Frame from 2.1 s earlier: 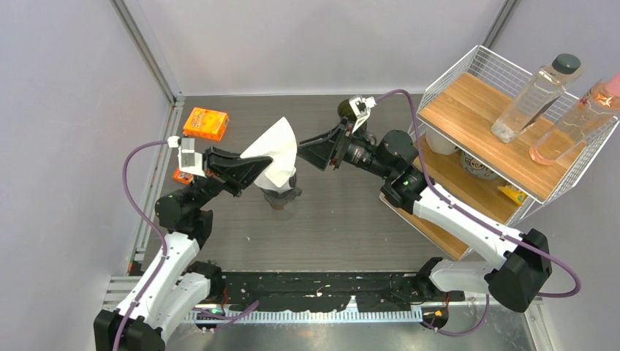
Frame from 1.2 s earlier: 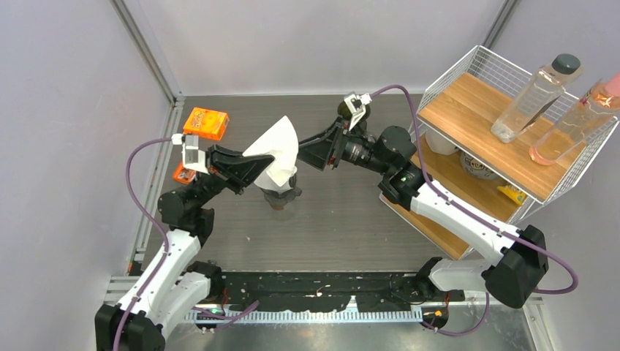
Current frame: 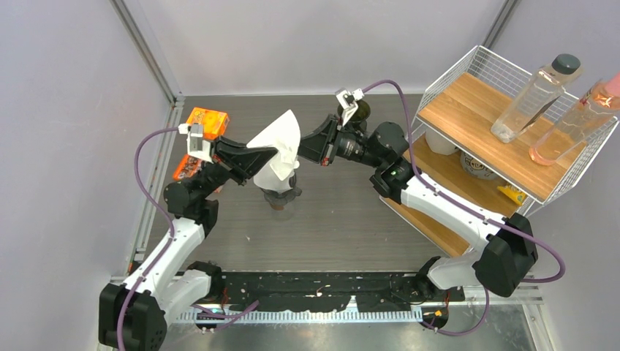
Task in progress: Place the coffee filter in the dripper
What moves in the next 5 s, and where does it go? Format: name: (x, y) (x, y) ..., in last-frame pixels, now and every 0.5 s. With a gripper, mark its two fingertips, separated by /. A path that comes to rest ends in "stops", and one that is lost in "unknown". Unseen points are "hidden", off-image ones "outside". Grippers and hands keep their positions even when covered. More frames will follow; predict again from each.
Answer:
white paper coffee filter: (278, 144) (293, 138) (321, 130) (328, 136) (326, 137) (324, 136) (321, 137) (319, 141) (319, 143) (321, 121) (326, 97)
robot's left gripper: (275, 147)/(275, 147) (274, 134)/(279, 153) (268, 121)/(289, 130) (302, 135)/(324, 145) (300, 131)/(327, 137) (297, 129)/(323, 134) (301, 129)/(311, 130) (296, 128)/(302, 129) (289, 128)/(314, 133) (259, 129)/(290, 137) (230, 140)/(260, 138)
robot's right gripper: (286, 147)/(286, 146) (298, 140)/(298, 140) (325, 136)/(325, 135) (331, 140)/(332, 140) (329, 141)/(330, 141) (328, 138)/(328, 138) (330, 138)/(331, 138) (336, 138)/(337, 138) (332, 140)/(333, 140) (327, 130)/(328, 129) (348, 99)/(349, 99)

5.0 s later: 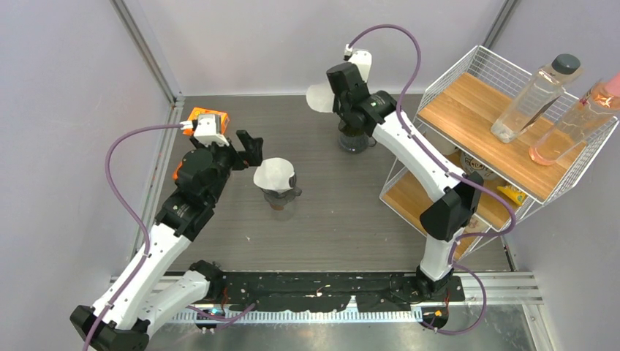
white paper coffee filter: (324, 98) (339, 99) (345, 102) (351, 107) stops
robot's right gripper: (345, 101)/(345, 101) (359, 103)/(360, 103) (359, 108)/(363, 108) (352, 106)/(367, 109) (354, 93)/(369, 96) (355, 95)/(366, 96) (353, 103)/(360, 103) (353, 109)/(357, 109) stops

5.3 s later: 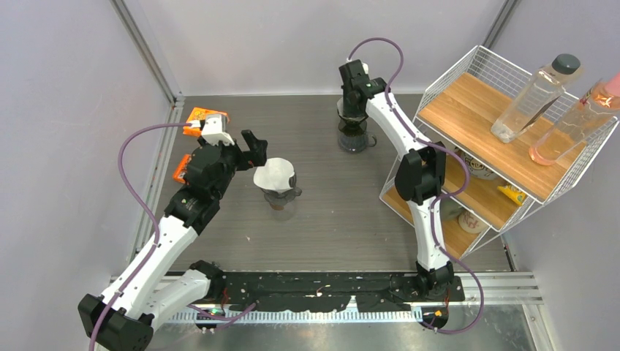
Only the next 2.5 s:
robot's left gripper: (236, 143)/(265, 140) (237, 143)/(265, 140) (237, 143)/(266, 140) (236, 143)/(265, 141) (224, 149)/(254, 144) (222, 157)/(251, 151)
robot's right gripper: (349, 115)/(355, 115) (347, 115)/(355, 115) (348, 105)/(360, 105) (335, 95)/(364, 91) (327, 162)/(355, 154) (330, 175)/(356, 168)

